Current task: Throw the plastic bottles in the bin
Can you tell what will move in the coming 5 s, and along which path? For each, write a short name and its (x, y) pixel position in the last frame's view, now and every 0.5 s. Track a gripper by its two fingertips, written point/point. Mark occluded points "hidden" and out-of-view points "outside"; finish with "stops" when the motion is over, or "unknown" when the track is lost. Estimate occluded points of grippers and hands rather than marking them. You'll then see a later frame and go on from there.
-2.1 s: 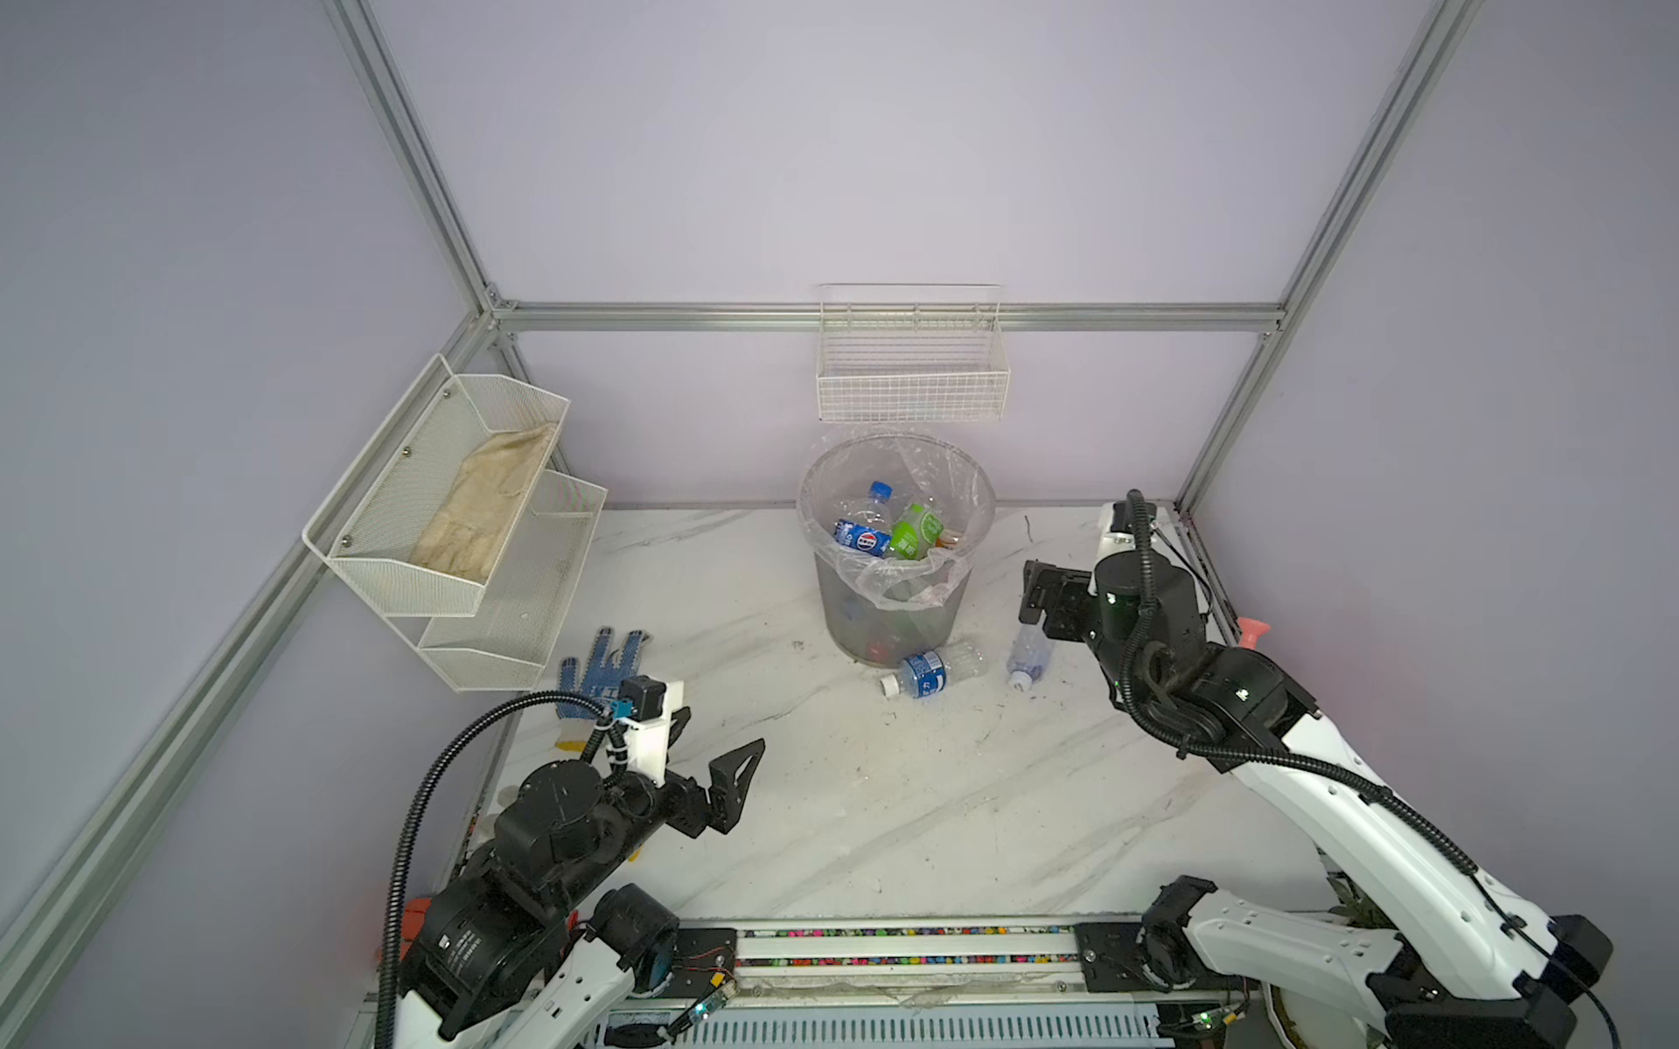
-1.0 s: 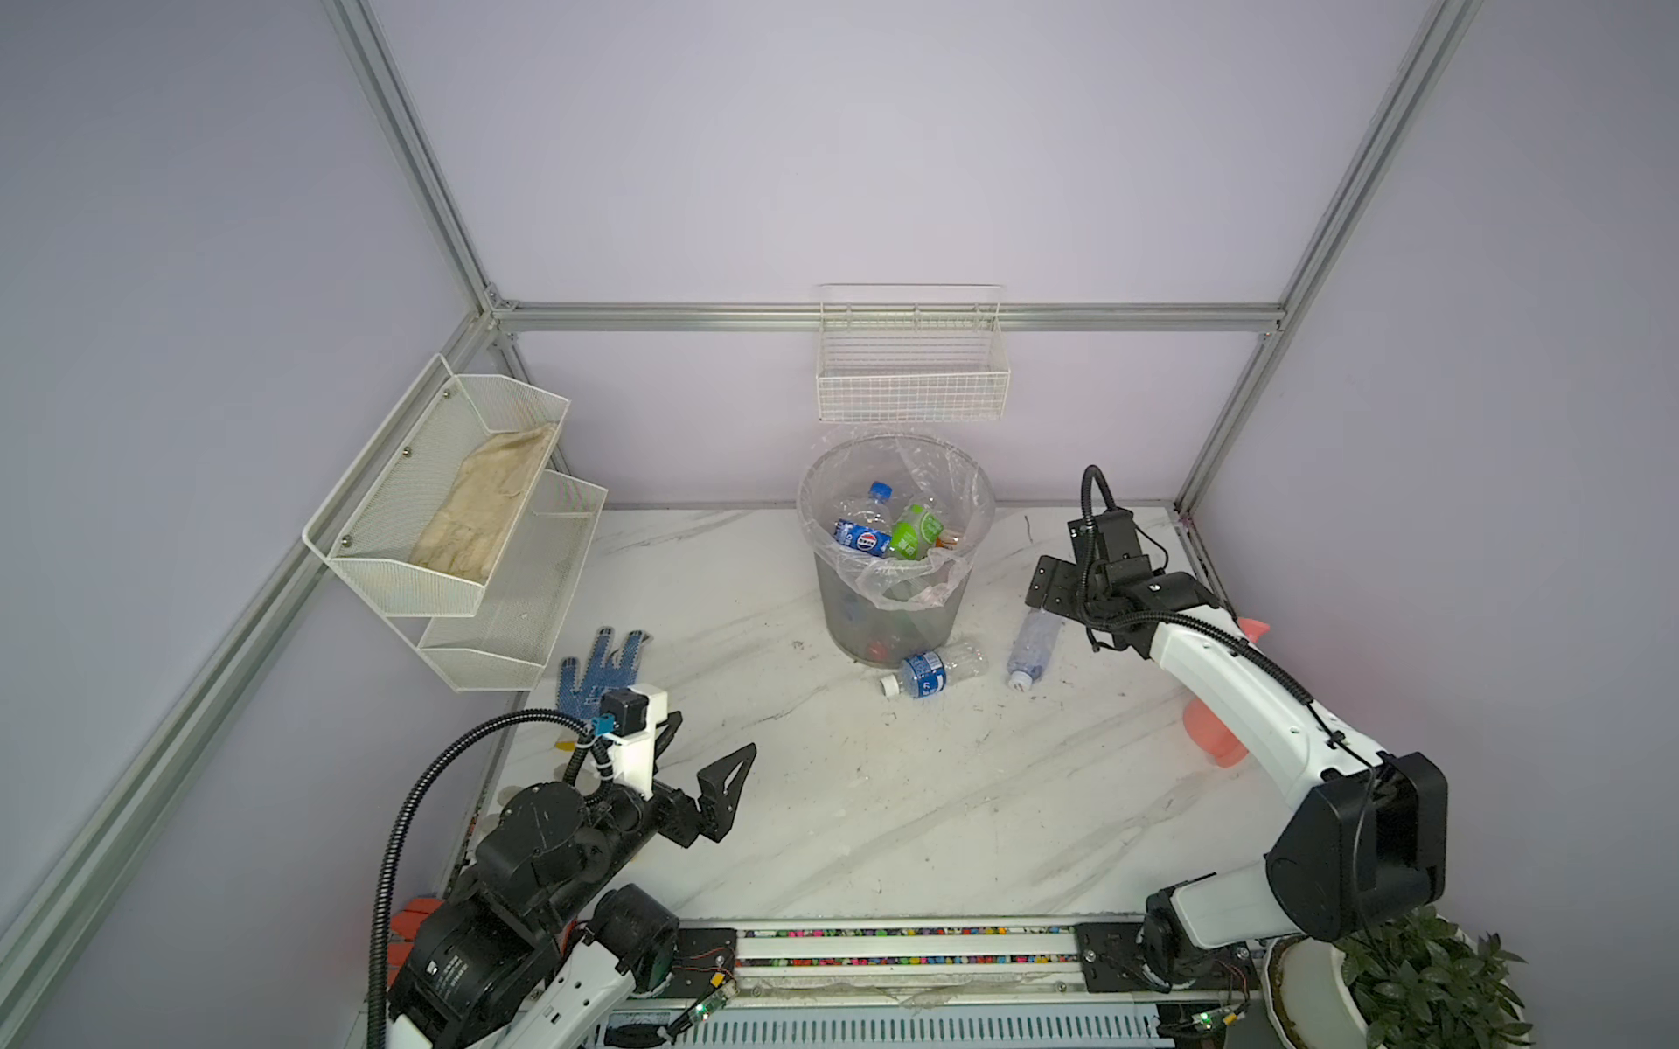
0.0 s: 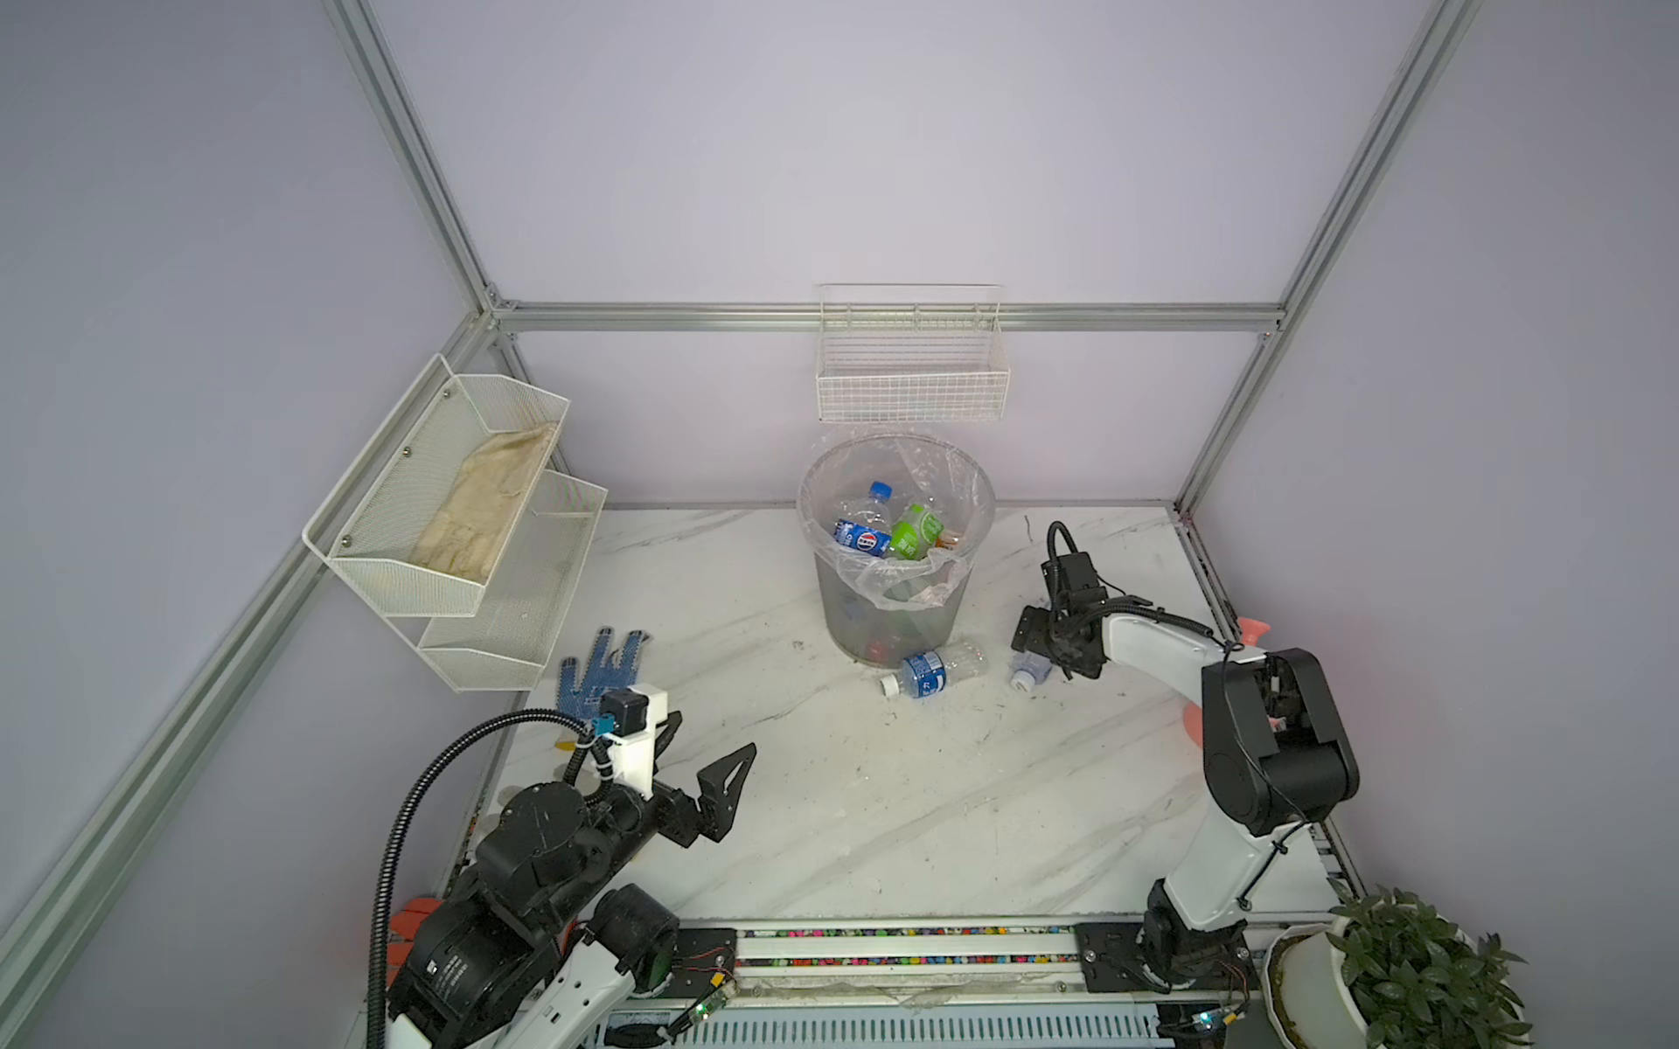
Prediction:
clear plastic bottle with white cap: (1041, 643) (1047, 648) (1044, 645) (1066, 579) (1095, 485) (1077, 416) (988, 416) (931, 504) stops
robot's left gripper: (686, 716)/(755, 746) (685, 716)/(754, 746) (685, 715)/(753, 745) (685, 715)/(753, 745) (686, 715)/(755, 745) (687, 716)/(756, 745) (687, 716)/(755, 745) (688, 716)/(757, 745) (697, 714)/(766, 741) (727, 714)/(794, 741) (781, 716)/(845, 751)
robot's right gripper: (1024, 637)/(1075, 656) (1025, 651)/(1058, 664) (1025, 650)/(1051, 662) (1026, 635)/(1052, 647) (1090, 469)/(1116, 483) (1151, 391)/(1168, 402) (936, 439)/(984, 461) (986, 422)/(1038, 446) (1005, 446)/(1062, 456) (1016, 495)/(1070, 479) (1044, 572)/(1100, 547)

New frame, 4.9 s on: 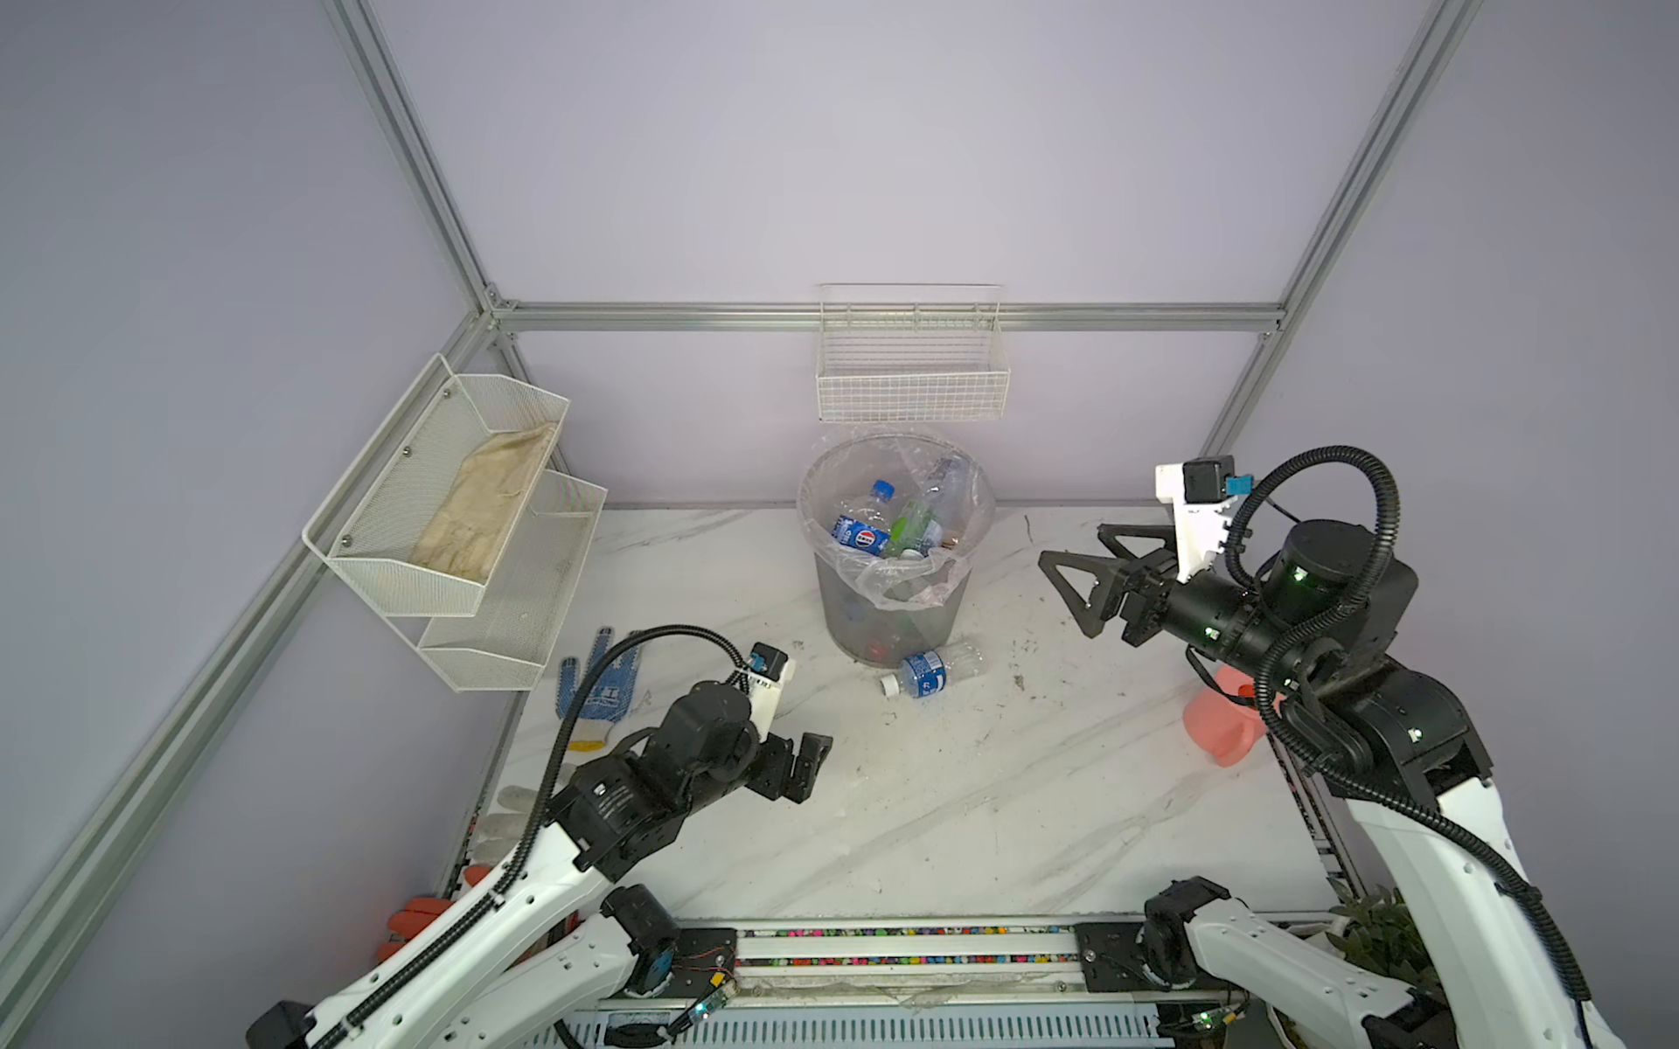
plastic bottle with blue label: (934, 671) hidden hidden hidden hidden hidden hidden (958, 700) (965, 705) hidden (1013, 541)
robot's left gripper: (765, 713)/(830, 743) (817, 704)/(880, 746) (847, 702)/(903, 746) (901, 684)/(951, 734) (928, 671)/(970, 725) (931, 652)/(969, 705) (928, 660)/(965, 711) (942, 692)/(964, 721) (954, 689)/(974, 720) (986, 629)/(1013, 662) (984, 544)/(1022, 579)
robot's right gripper: (1042, 559)/(1098, 532) (1054, 613)/(1115, 593) (1061, 628)/(1126, 610) (1103, 650)/(1171, 627) (1127, 664)/(1197, 645) (1130, 661)/(1199, 643) (1128, 658)/(1199, 642) (1129, 658)/(1199, 642) (1131, 657)/(1202, 642) (1136, 658)/(1209, 644) (1114, 670)/(1182, 643)

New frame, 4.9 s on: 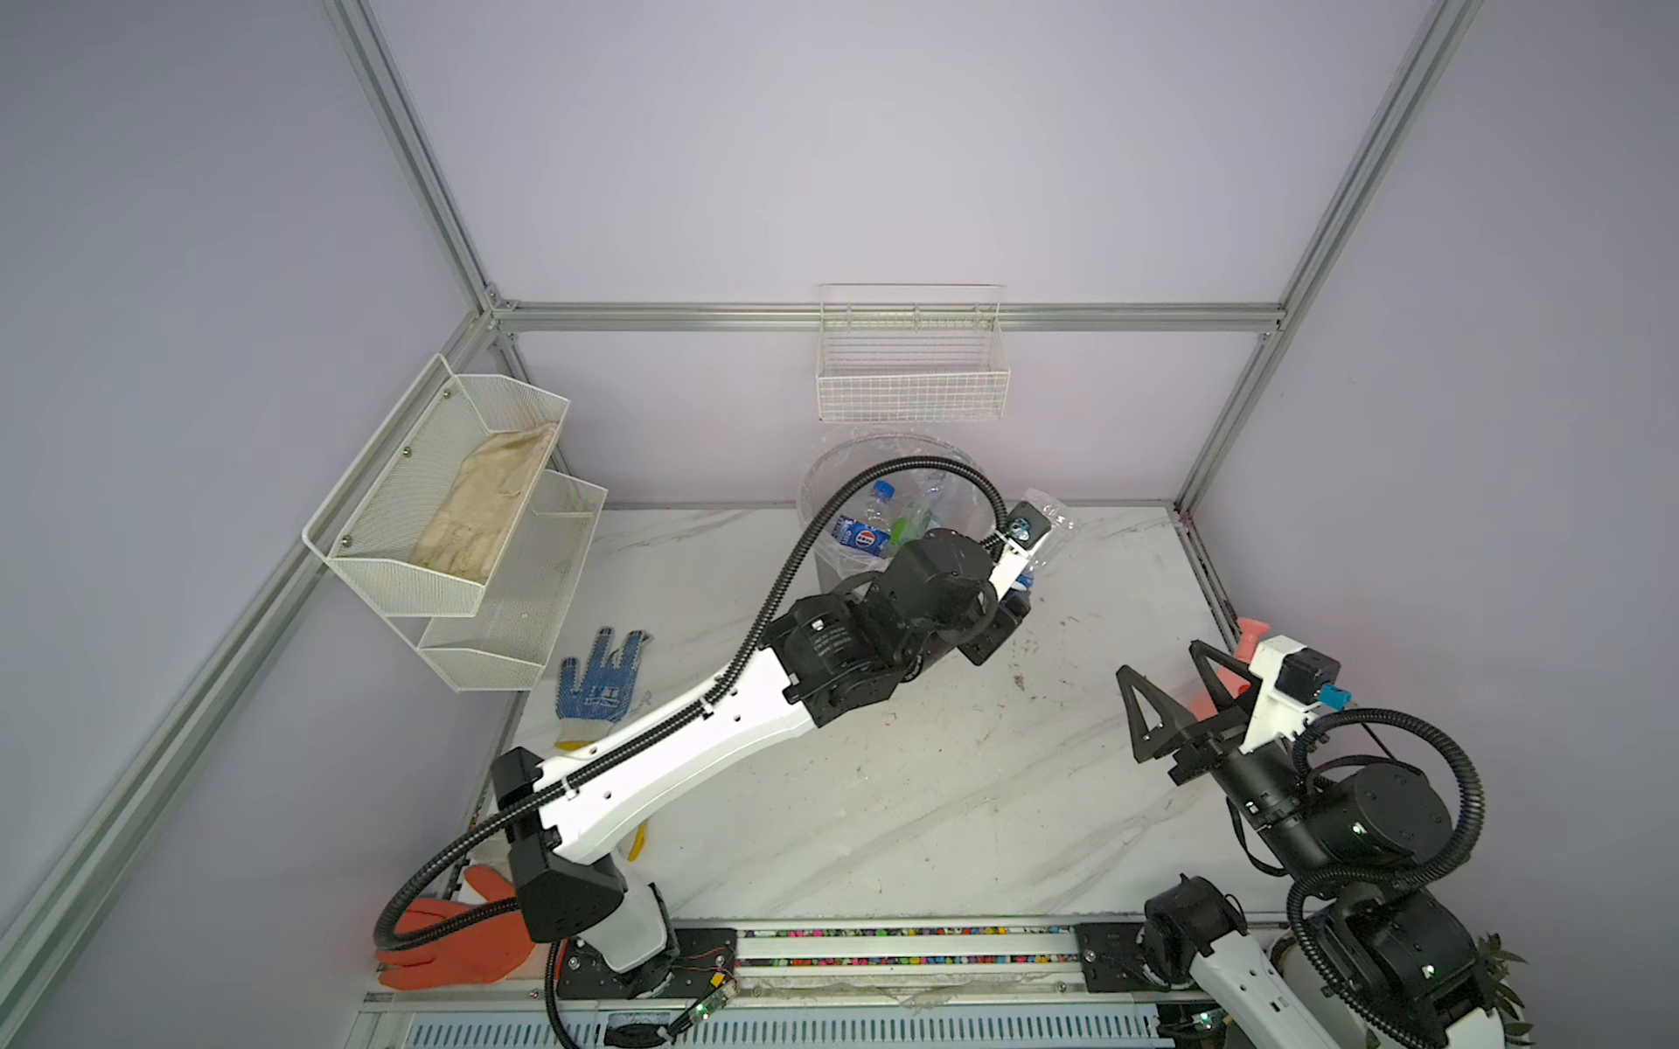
plastic bottle with blue label: (1023, 553) (950, 463) (920, 416) (896, 446) (864, 521) stops
robot's left gripper: (987, 557)/(1024, 592) (927, 462)/(977, 499) (879, 413)/(938, 450) (873, 403)/(920, 425) (849, 430)/(924, 458) (799, 417)/(885, 445) (739, 489)/(826, 514) (676, 590)/(762, 606) (631, 645)/(717, 649) (623, 672)/(706, 670) (628, 691)/(706, 686)
robot's right gripper: (1119, 669)/(1187, 644) (1095, 678)/(1158, 644) (1085, 686)/(1147, 648) (1086, 685)/(1148, 647) (1090, 685)/(1152, 647) (1092, 680)/(1156, 645) (1095, 659)/(1165, 637) (1084, 636)/(1157, 628) (1075, 624)/(1146, 621) (1073, 622)/(1144, 625) (1091, 636)/(1164, 649)

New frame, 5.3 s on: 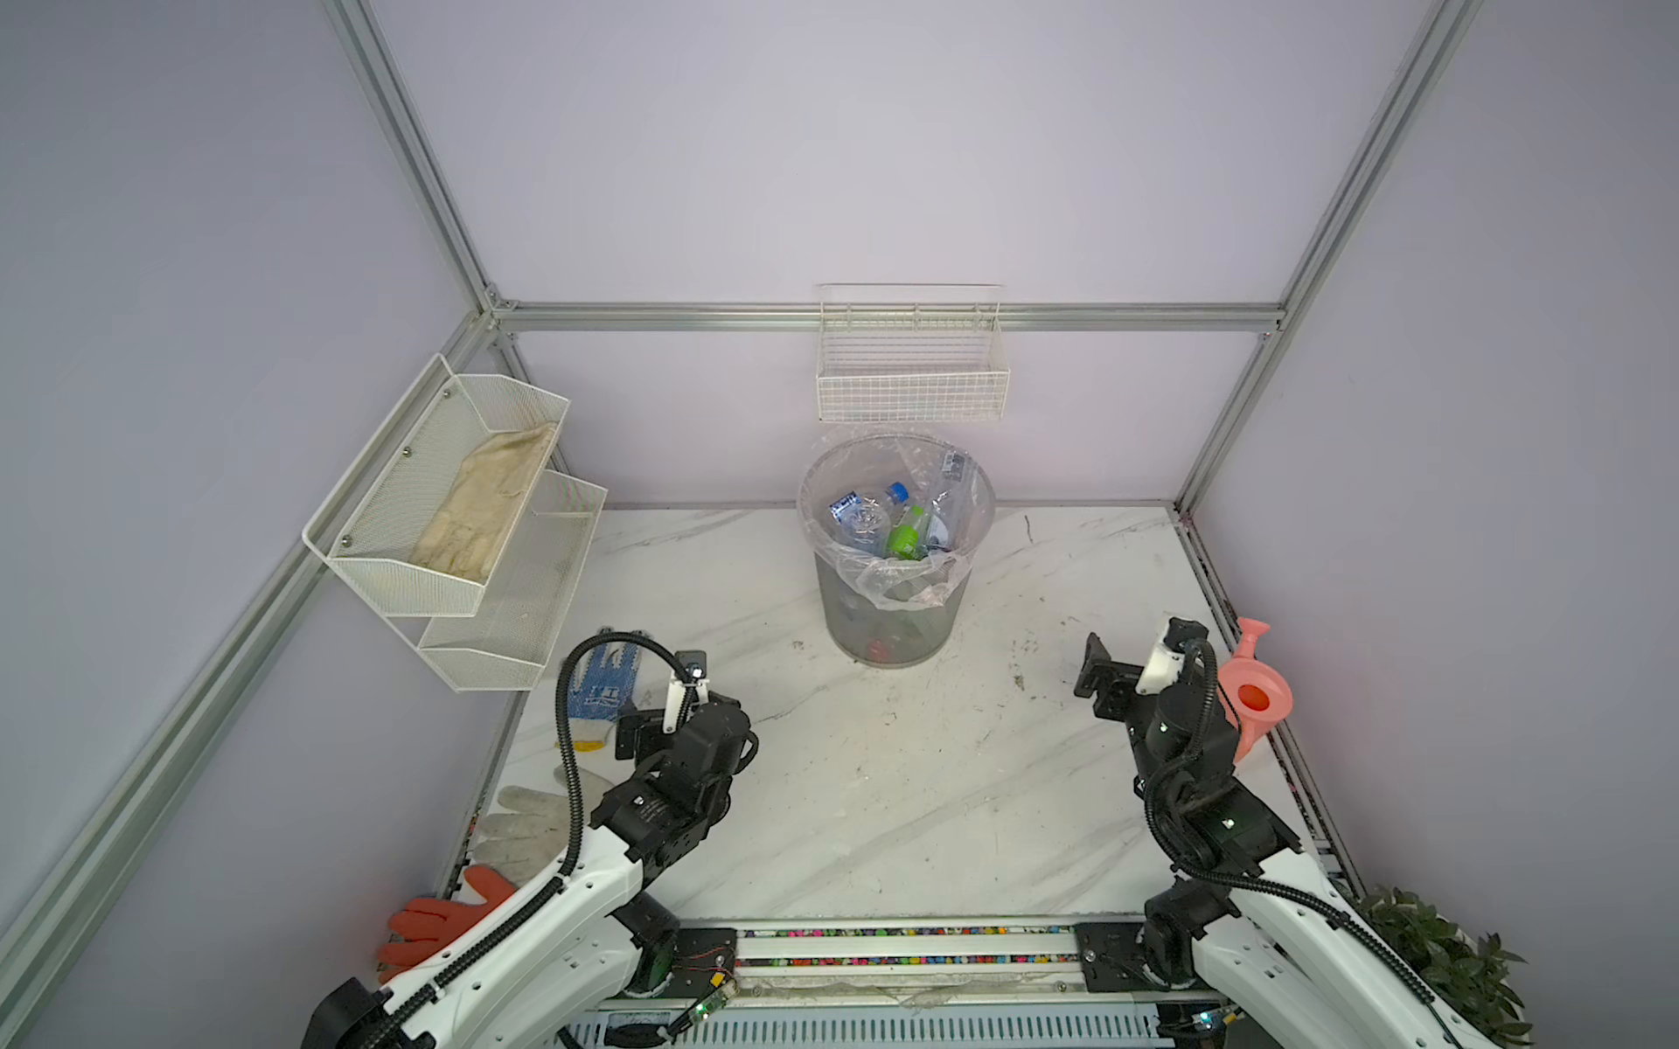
robot's left gripper: (631, 699)/(707, 694) (639, 714)/(710, 712) (627, 713)/(698, 704) (624, 699)/(695, 686) (619, 689)/(690, 674) (619, 681)/(689, 666) (611, 673)/(681, 654) (598, 674)/(668, 650) (602, 670)/(671, 648) (630, 664)/(697, 655) (632, 658)/(698, 651)
robot's right gripper: (1092, 637)/(1167, 649) (1087, 666)/(1159, 679) (1087, 655)/(1160, 671) (1087, 646)/(1159, 662) (1092, 633)/(1164, 651) (1095, 627)/(1165, 646) (1096, 627)/(1166, 645) (1085, 648)/(1146, 660) (1070, 644)/(1134, 653) (1066, 615)/(1130, 624) (1074, 598)/(1137, 610)

